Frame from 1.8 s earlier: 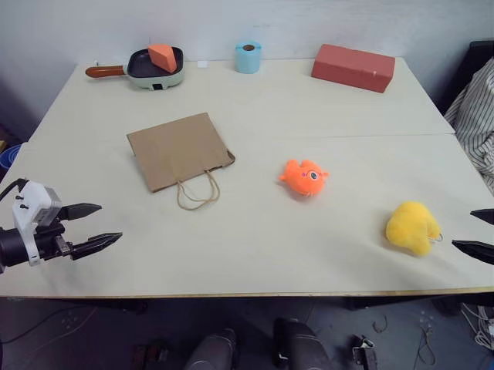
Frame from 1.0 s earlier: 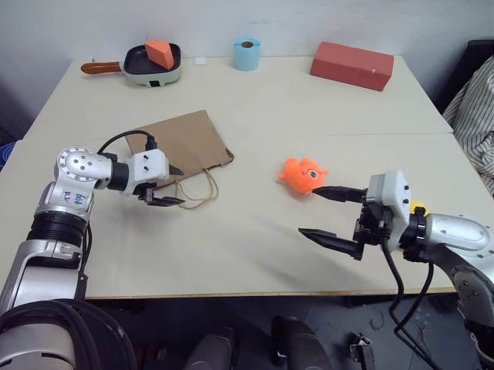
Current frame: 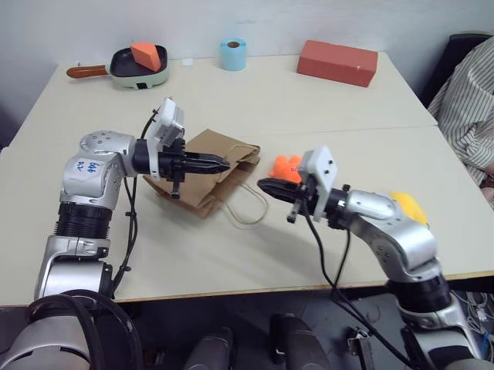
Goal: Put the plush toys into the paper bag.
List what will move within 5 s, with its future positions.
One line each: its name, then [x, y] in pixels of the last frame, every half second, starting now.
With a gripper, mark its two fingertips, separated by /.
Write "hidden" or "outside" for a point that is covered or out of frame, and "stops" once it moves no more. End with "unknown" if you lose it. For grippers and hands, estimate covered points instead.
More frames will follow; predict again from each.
brown paper bag: [203, 173] [221, 186] [220, 191] [217, 192] [213, 194] [208, 195] [207, 193] [212, 188] [218, 185] stops
orange plush fish: [292, 173] [291, 172] [287, 171] [284, 171] [282, 171] [279, 171] [278, 171] [286, 170] [289, 171] [301, 166] [314, 160]
yellow plush toy: [401, 219] [397, 217] [394, 216] [392, 215] [390, 213] [387, 212] [385, 211] [390, 212] [395, 216] stops
left gripper: [229, 163]/[230, 166] [248, 157]/[248, 160] [249, 154]/[249, 157] [251, 148]/[251, 151] [253, 139]/[253, 143] [255, 131]/[255, 135] [246, 124]/[246, 128] [248, 139]/[248, 143] [247, 140]/[247, 143] [248, 142]/[248, 145] [250, 144]/[250, 147]
right gripper: [258, 182]/[258, 185] [224, 189]/[224, 193] [209, 201]/[210, 205] [202, 200]/[203, 206] [195, 196]/[197, 204] [189, 193]/[191, 202] [192, 190]/[193, 198] [249, 193]/[249, 197] [301, 171]/[283, 193] [317, 167]/[306, 183] [333, 163]/[329, 174]

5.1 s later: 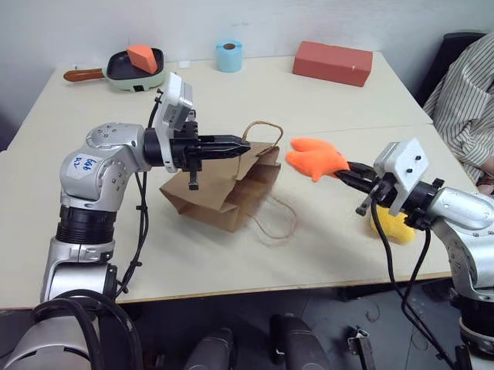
brown paper bag: [222, 186] [215, 189] [205, 194] [215, 189] [228, 186] [225, 187] [219, 188] [202, 191] [202, 186] [207, 182] [208, 182]
orange plush fish: [316, 159] hidden hidden [228, 193] [239, 193] [236, 194] [231, 194] [219, 195] [218, 189] stops
yellow plush toy: [396, 217] [396, 217] [393, 215] [393, 215] [405, 222] [382, 209] [311, 178] [240, 175] [223, 171] stops
left gripper: [250, 144]/[250, 147] [255, 143]/[255, 146] [260, 141]/[260, 145] [250, 143]/[250, 146] [249, 147]/[249, 150] [247, 146]/[247, 149] [245, 143]/[245, 146] [249, 143]/[249, 146] stops
right gripper: [337, 163]/[333, 172] [263, 178]/[261, 186] [201, 182]/[198, 196] [252, 164]/[236, 199] [413, 198]/[385, 210] [384, 211]/[376, 217] [319, 180]/[316, 185] [242, 171]/[239, 177] [243, 172]/[236, 183] [275, 186]/[260, 201] [272, 201]/[265, 206]

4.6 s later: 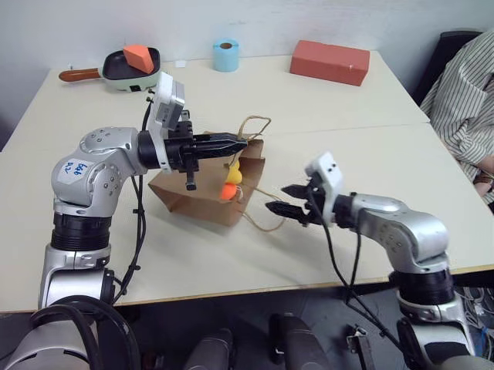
brown paper bag: [208, 181] [208, 183] [226, 175] [270, 158] [258, 162] [266, 162] [265, 157] [260, 151] [259, 145] [266, 144] [286, 170]
orange plush fish: [220, 188] [220, 189] [236, 185] [274, 174] [264, 167] [272, 167] [269, 161] [261, 154] [257, 146] [259, 143] hidden
yellow plush toy: [226, 171] [226, 172] [239, 166] [272, 153] [256, 154] [265, 155] [263, 149] [257, 142] [255, 134] [266, 133] [276, 136]
left gripper: [248, 141]/[248, 144] [249, 141]/[249, 144] [247, 133]/[247, 136] [253, 92]/[253, 96] [236, 108]/[247, 123] [192, 170]/[207, 193] [213, 166]/[229, 188] [225, 160]/[243, 180] [236, 153]/[257, 170] [242, 155]/[253, 164] [255, 170]/[257, 173]
right gripper: [281, 189]/[265, 204] [269, 203]/[265, 207] [293, 177]/[291, 180] [316, 108]/[314, 111] [328, 116]/[322, 120] [315, 188]/[311, 193] [285, 183]/[283, 186] [269, 181]/[268, 184] [254, 178]/[253, 181] [267, 183]/[266, 187] [342, 200]/[335, 222]

